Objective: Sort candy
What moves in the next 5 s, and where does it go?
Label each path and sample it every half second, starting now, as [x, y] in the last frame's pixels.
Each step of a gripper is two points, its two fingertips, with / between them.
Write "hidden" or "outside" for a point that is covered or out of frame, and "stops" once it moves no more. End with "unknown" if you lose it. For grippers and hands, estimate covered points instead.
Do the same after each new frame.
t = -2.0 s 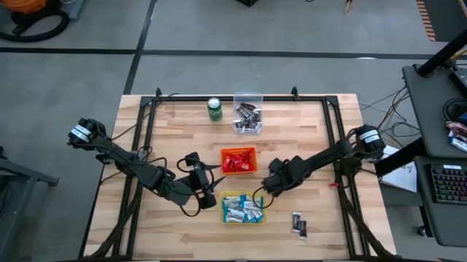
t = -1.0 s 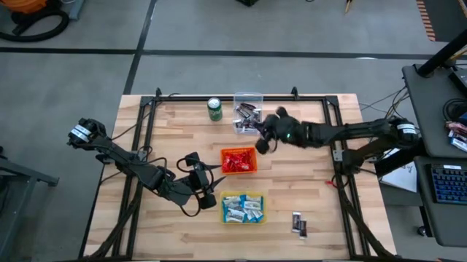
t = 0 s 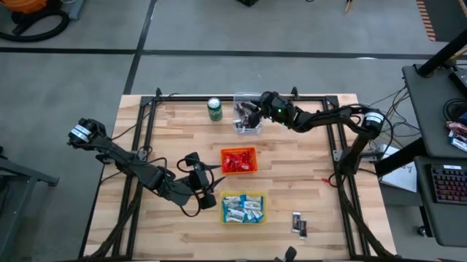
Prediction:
dark candy bar with silver ends: [303, 229] [303, 229] [303, 229] [303, 229] hidden hidden hidden hidden hidden [266, 206] [264, 200]
robot's left gripper: [221, 167]/[225, 176] [221, 167]/[225, 176] [221, 167]/[225, 176] [221, 167]/[225, 176] [221, 167]/[225, 176] [221, 167]/[225, 176] [221, 167]/[225, 176] [221, 167]/[225, 176] [234, 188]/[234, 198] [251, 202]/[250, 213] [264, 204]/[262, 215]
robot's right gripper: [247, 104]/[250, 101] [253, 127]/[255, 124] [270, 172]/[272, 169] [292, 208]/[292, 203] [306, 223]/[303, 216] [310, 229]/[305, 220] [306, 229]/[302, 223] [301, 225]/[301, 225] [289, 223]/[289, 223] [270, 206]/[270, 206] [267, 205]/[267, 205]

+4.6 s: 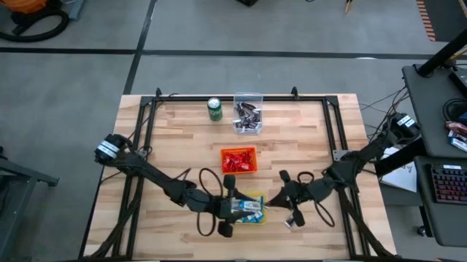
dark candy bar with silver ends: [266, 206] [264, 198] [262, 190] [260, 182] [248, 122] [246, 111] stops
dark candy bar with silver ends: [293, 218] [293, 218] [293, 218] [293, 218] [293, 218] [293, 218] [293, 218] [293, 218] [293, 218] [290, 210] [276, 170]
robot's left gripper: [255, 201]/[254, 212] [265, 204]/[263, 214] [265, 204]/[265, 205] [261, 183]/[261, 183] [247, 115]/[247, 115] [242, 105]/[244, 107] [248, 138]/[249, 143] [238, 182]/[239, 187] [235, 191]/[235, 196] [233, 197]/[232, 202] [212, 190]/[211, 195]
robot's right gripper: [268, 205]/[268, 205] [266, 204]/[266, 204] [265, 201]/[265, 201] [267, 178]/[268, 169] [269, 170]/[271, 161] [267, 171]/[270, 162] [276, 197]/[275, 187] [294, 217]/[292, 208] [297, 218]/[295, 210] [295, 214]/[295, 213] [281, 173]/[281, 172]

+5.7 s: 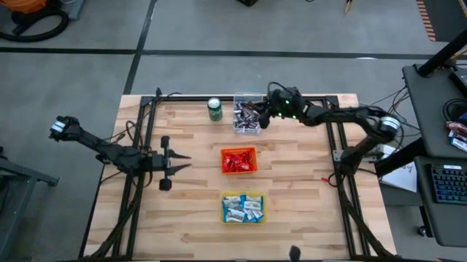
robot's left gripper: [191, 160]/[191, 165] [187, 158]/[187, 163] [178, 154]/[178, 159] [182, 161]/[182, 165] [185, 162]/[185, 166] stops
robot's right gripper: [252, 107]/[254, 105] [245, 113]/[247, 108] [266, 135]/[265, 129] [287, 153]/[286, 145] [294, 153]/[292, 146] [293, 153]/[292, 146] [296, 152]/[294, 146] [294, 148]/[294, 143] [294, 158]/[294, 151] stops

